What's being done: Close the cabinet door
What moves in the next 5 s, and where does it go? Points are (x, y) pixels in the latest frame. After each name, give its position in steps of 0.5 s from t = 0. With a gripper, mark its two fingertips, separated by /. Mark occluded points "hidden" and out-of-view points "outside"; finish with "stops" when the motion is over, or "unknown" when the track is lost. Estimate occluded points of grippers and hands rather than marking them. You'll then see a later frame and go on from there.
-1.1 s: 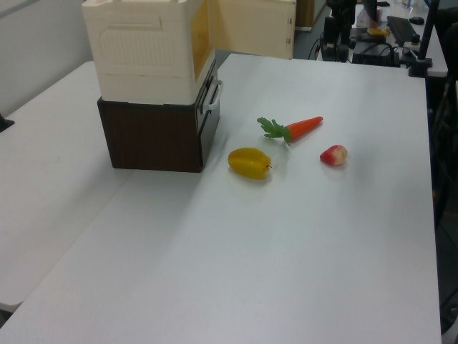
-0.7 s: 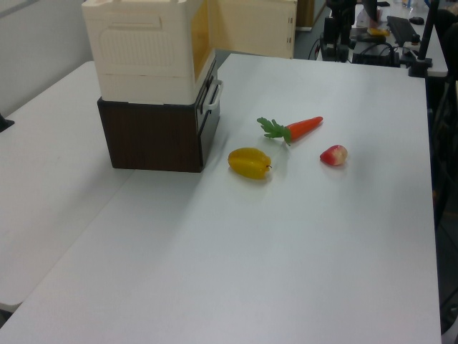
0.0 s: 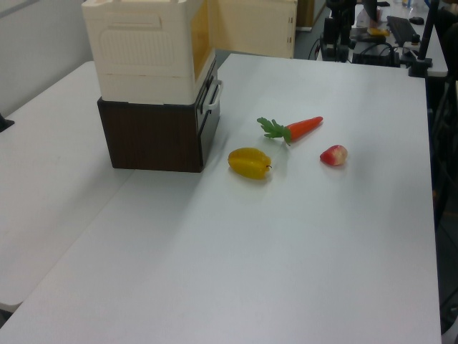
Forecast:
cream cabinet door: (253, 24) (253, 24) (253, 24) (253, 24) (253, 24) (253, 24) (253, 24) (251, 26) (242, 31) (226, 34) (211, 36)
gripper: (344, 45)/(332, 57) (344, 45)/(332, 57) (344, 45)/(332, 57) (341, 52)/(330, 64) (334, 57)/(331, 63) (326, 44)/(326, 44) (306, 36)/(306, 36) (283, 31)/(283, 31) (263, 43)/(263, 43) (237, 61)/(237, 61) (216, 63)/(215, 63)

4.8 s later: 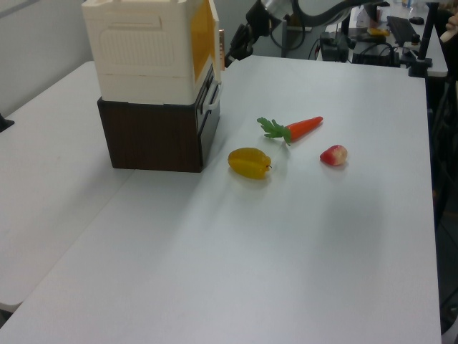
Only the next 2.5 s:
cream cabinet door: (215, 36) (206, 37) stops
gripper: (222, 65)/(222, 65) (204, 60)/(204, 61) (197, 57)/(196, 57) (211, 61)/(210, 62) (288, 56)/(287, 57) (315, 61)/(308, 69)

